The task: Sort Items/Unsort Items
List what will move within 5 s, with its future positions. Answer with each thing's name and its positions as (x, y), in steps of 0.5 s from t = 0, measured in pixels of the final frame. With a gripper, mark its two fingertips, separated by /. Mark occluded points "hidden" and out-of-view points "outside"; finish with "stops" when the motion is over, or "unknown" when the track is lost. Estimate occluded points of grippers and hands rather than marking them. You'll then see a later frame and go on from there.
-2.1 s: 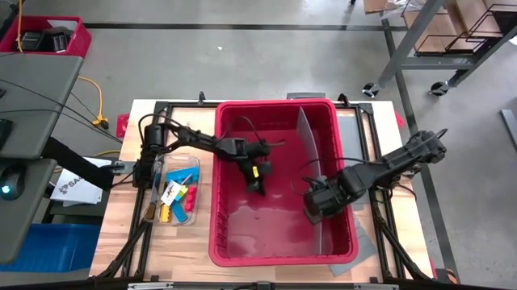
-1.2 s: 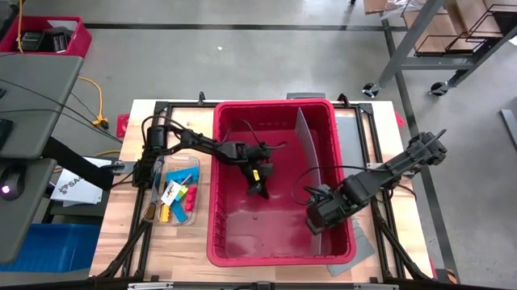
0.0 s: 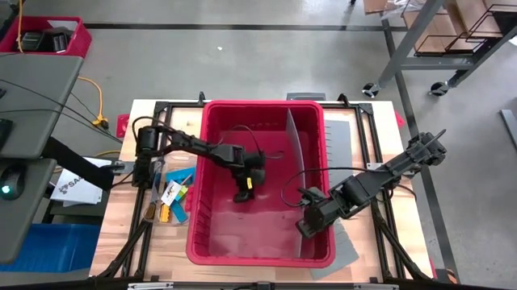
large red plastic bin: (263, 182) (271, 181) (276, 180) (276, 180) (277, 180) (278, 180) (278, 179) (279, 178) (279, 177) (275, 175) (273, 173)
gray slotted divider: (301, 182) (308, 183) (311, 183) (313, 184) (314, 184) (314, 184) (312, 183) (311, 183) (309, 182) (306, 179) (305, 177)
gray slotted divider: (308, 202) (314, 204) (316, 205) (316, 205) (317, 205) (317, 205) (318, 205) (318, 205) (318, 205) (314, 203) (312, 202)
robot's left gripper: (252, 198)/(252, 198) (259, 195)/(259, 195) (263, 196)/(263, 196) (263, 195)/(263, 195) (263, 194)/(263, 194) (265, 194)/(265, 194) (265, 193)/(265, 193) (266, 192)/(266, 192) (266, 192)/(266, 192) (266, 179)/(266, 179) (262, 141)/(262, 143)
robot's right gripper: (309, 229)/(309, 229) (315, 235)/(315, 235) (307, 218)/(307, 218) (307, 215)/(307, 215) (316, 226)/(316, 226) (309, 231)/(309, 231) (314, 231)/(314, 231) (298, 224)/(298, 224) (306, 225)/(306, 225) (326, 216)/(326, 216) (309, 180)/(311, 178)

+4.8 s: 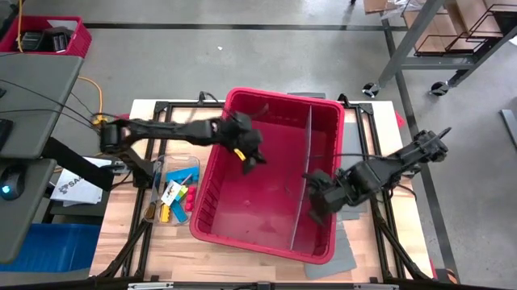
gray slotted divider: (305, 177) (305, 177) (305, 177) (305, 177) (305, 177) (297, 174) (292, 173) (288, 172) stops
robot's left gripper: (268, 160)/(268, 160) (224, 117)/(229, 124) (210, 109)/(218, 114) (202, 110)/(210, 114) (200, 125)/(207, 130) (203, 132)/(209, 138) (197, 122)/(205, 128) (209, 97)/(215, 105) (244, 138)/(244, 138) (261, 174)/(261, 174) (255, 201)/(255, 201)
robot's right gripper: (314, 199)/(315, 198) (316, 169)/(324, 164) (332, 122)/(332, 122) (354, 109)/(354, 109) (344, 144)/(344, 144) (330, 144)/(330, 144) (339, 141)/(339, 141) (351, 181)/(351, 181) (347, 232)/(353, 231) (340, 219)/(348, 215) (333, 220)/(341, 216)

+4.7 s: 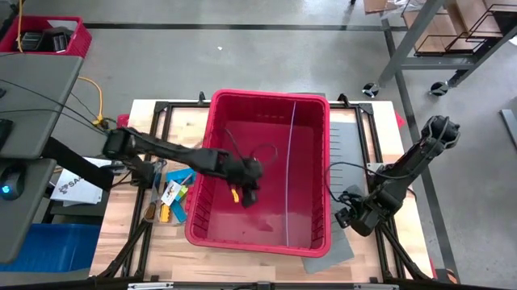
gray slotted divider: (306, 197) (307, 197) (308, 197) (311, 199) (315, 205) (322, 208) (342, 219) (320, 224) stops
robot's left gripper: (260, 189)/(260, 189) (254, 204)/(254, 204) (257, 200)/(257, 200) (258, 194)/(258, 194) (242, 176)/(244, 181) (239, 160)/(243, 166) (245, 127)/(248, 133) (254, 103)/(253, 110) (240, 165)/(240, 166) (239, 197)/(239, 197) (243, 218)/(243, 218)
robot's right gripper: (341, 218)/(349, 213) (328, 218)/(336, 216) (328, 223)/(332, 220) (325, 223)/(325, 223) (329, 231)/(329, 231) (343, 228)/(343, 228) (363, 214)/(363, 214) (366, 197)/(366, 197) (351, 235)/(351, 234) (346, 268)/(354, 264) outside

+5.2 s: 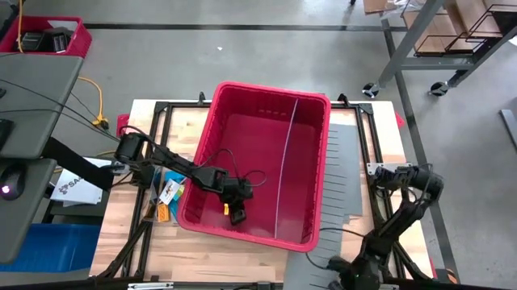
gray slotted divider: (319, 223) (319, 223) (318, 223) (318, 223) (318, 223) (321, 223) (340, 225) (365, 193) (356, 166) (320, 138) (254, 103)
robot's left gripper: (244, 219)/(244, 219) (245, 216)/(245, 216) (246, 216)/(246, 216) (246, 214)/(246, 214) (246, 214)/(246, 214) (248, 214)/(248, 214) (269, 183)/(269, 184) (278, 140)/(278, 146) (276, 98)/(276, 109) (231, 38)/(230, 50) (206, 33)/(207, 42)
robot's right gripper: outside outside outside outside outside outside outside (398, 243)/(398, 243) (373, 213)/(373, 213) (352, 146)/(352, 146) (322, 169)/(322, 169)

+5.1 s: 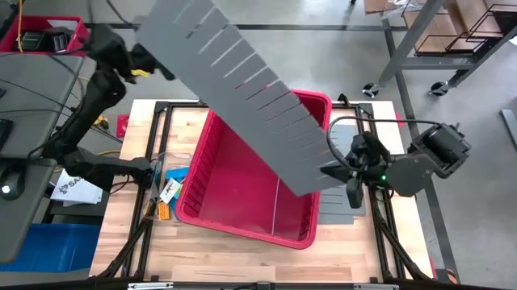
large red plastic bin: (259, 162) (259, 162) (261, 163) (263, 164) (266, 165) (277, 168) (289, 170) (292, 171) stops
gray slotted divider: (281, 166) (281, 166) (284, 167) (287, 168) (290, 169) (300, 168) (311, 167) stops
gray slotted divider: (246, 98) (294, 95) (297, 92) (296, 89) (295, 86) (296, 115) (297, 146) (301, 160) (282, 162) (261, 161) (271, 156)
robot's left gripper: (200, 33)/(201, 41) (178, 46)/(184, 54) (183, 94)/(188, 98) (189, 154)/(189, 154) (196, 186)/(196, 186) (228, 209)/(228, 209) (223, 187)/(223, 187) (224, 182)/(224, 182) (227, 171)/(227, 171) (213, 125)/(214, 128) (197, 81)/(203, 92)
robot's right gripper: (321, 169)/(321, 168) (321, 159)/(321, 159) (307, 171)/(307, 171) (314, 157)/(314, 157) (328, 146)/(328, 146) (325, 157)/(325, 157) (318, 192)/(318, 192) (320, 203)/(320, 203) (315, 203)/(315, 203) stops

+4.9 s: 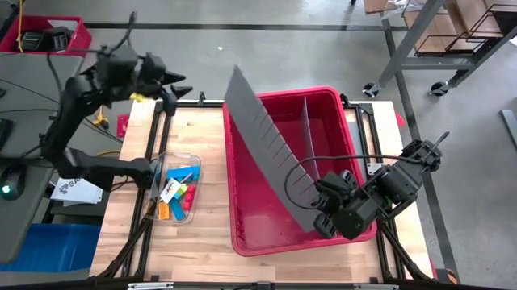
gray slotted divider: (273, 155) (264, 159) (264, 160) (277, 160) (292, 160) (291, 157) (284, 162) (288, 162) (286, 163) (283, 164) (281, 163)
robot's left gripper: (189, 79)/(196, 89) (216, 92)/(217, 102) (218, 102)/(215, 108) (249, 80)/(249, 80) (273, 89)/(273, 89) (274, 78)/(273, 82) (272, 92)/(271, 95) (272, 90)/(271, 92) (274, 94)/(274, 96) stops
robot's right gripper: (313, 205)/(313, 205) (312, 208)/(312, 208) (314, 210)/(314, 210) (310, 215)/(310, 215) (307, 223)/(307, 223) (305, 212)/(305, 212) (295, 217)/(295, 217) (296, 214)/(296, 214) (294, 218)/(294, 218) (286, 218)/(286, 218) (291, 215)/(291, 215)

